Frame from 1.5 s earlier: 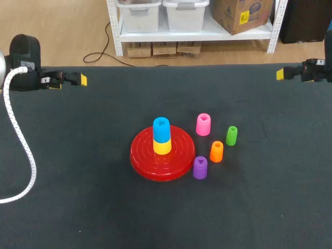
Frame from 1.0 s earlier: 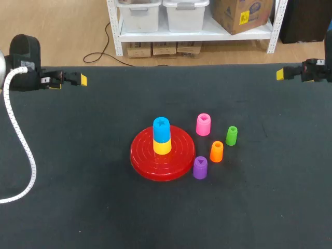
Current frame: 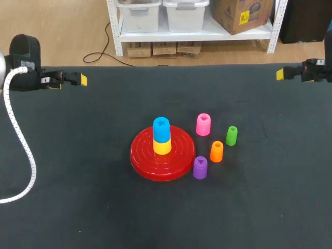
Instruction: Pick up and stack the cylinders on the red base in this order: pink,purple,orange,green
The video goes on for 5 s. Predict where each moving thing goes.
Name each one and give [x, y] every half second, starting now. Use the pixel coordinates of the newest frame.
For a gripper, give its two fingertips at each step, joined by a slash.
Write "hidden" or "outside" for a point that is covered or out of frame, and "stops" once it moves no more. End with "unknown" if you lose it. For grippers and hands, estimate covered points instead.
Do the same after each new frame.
robot's left gripper: [60, 85]/[84, 82] [66, 83]/[90, 84] [87, 90]/[104, 104] [94, 103]/[97, 127] [95, 106]/[92, 129] [97, 104]/[93, 126] stops
robot's right gripper: [279, 77]/[302, 79] [279, 77]/[301, 79] [279, 77]/[301, 79] [279, 77]/[301, 79] [279, 77]/[301, 79] [279, 77]/[301, 79] [277, 77]/[300, 78] [229, 80]/[253, 72] [205, 108]/[229, 92] [199, 120]/[223, 106] [198, 126]/[220, 111]

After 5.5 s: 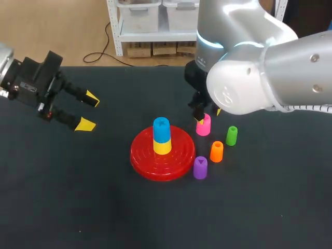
pink cylinder: [203, 125] [203, 125] [203, 125] [204, 123] [196, 105] [192, 96] [189, 98] [170, 107] [159, 112] [160, 113] [161, 116]
robot's right gripper: [201, 123]/[215, 114] [202, 123]/[212, 116] [200, 124]/[211, 117] [203, 121]/[211, 115] [197, 102]/[205, 96] [194, 92]/[202, 85] [194, 92]/[202, 85] [172, 99]/[178, 91] [158, 108]/[163, 100] [160, 110]/[165, 101] [161, 112]/[165, 103]

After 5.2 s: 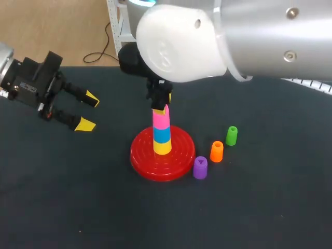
robot's right gripper: [162, 113]/[166, 103] [161, 117]/[165, 107] [154, 109]/[162, 94] [180, 121]/[190, 93] [197, 157]/[206, 129] [194, 166]/[202, 138] [192, 167]/[201, 140] [194, 176]/[202, 148] [196, 168]/[201, 153] [200, 166]/[204, 154] [200, 168]/[203, 156]

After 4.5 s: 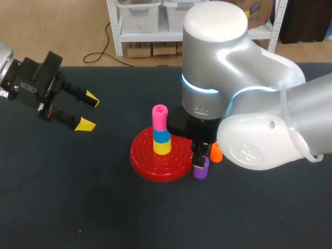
purple cylinder: [201, 167] [200, 165] [199, 162] [193, 144] [179, 101] [163, 98] [159, 101] [159, 103] [160, 105] stops
robot's right gripper: [200, 166]/[204, 154] [200, 168]/[203, 156] [201, 169]/[204, 159] [198, 147]/[201, 137] [179, 99]/[184, 89] [162, 95]/[167, 86] [157, 99]/[162, 90] [156, 99]/[161, 90] [158, 102]/[163, 93] [159, 108]/[164, 98] [160, 94]/[170, 74]

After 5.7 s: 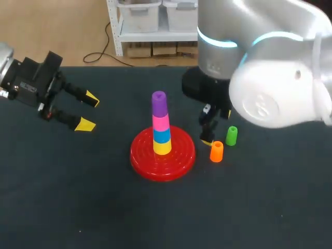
orange cylinder: [217, 151] [217, 151] [217, 151] [217, 152] [216, 153] [196, 126] [176, 99] [159, 79] [157, 86] [158, 91] [159, 92]
robot's right gripper: [210, 142]/[225, 118] [210, 157]/[225, 134] [212, 154]/[224, 137] [215, 153]/[224, 141] [217, 152]/[222, 145] [217, 124]/[222, 118] [186, 71]/[191, 64] [158, 76]/[163, 68] [157, 83]/[162, 76] [160, 86]/[165, 78] [155, 87]/[160, 79]

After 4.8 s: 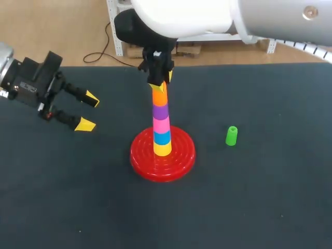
green cylinder: [232, 135] [232, 135] [232, 135] [232, 135] [232, 135] [232, 135] [230, 128] [210, 86] [180, 57] [160, 63] [158, 68]
robot's right gripper: [161, 91]/[166, 83] [166, 78]/[180, 61] [214, 113]/[235, 92] [224, 132]/[246, 114] [228, 139]/[249, 124] [228, 135]/[239, 127] [229, 126]/[234, 122] [214, 81]/[220, 75] [172, 46]/[177, 39] [157, 60]/[161, 53] [156, 65]/[160, 58]

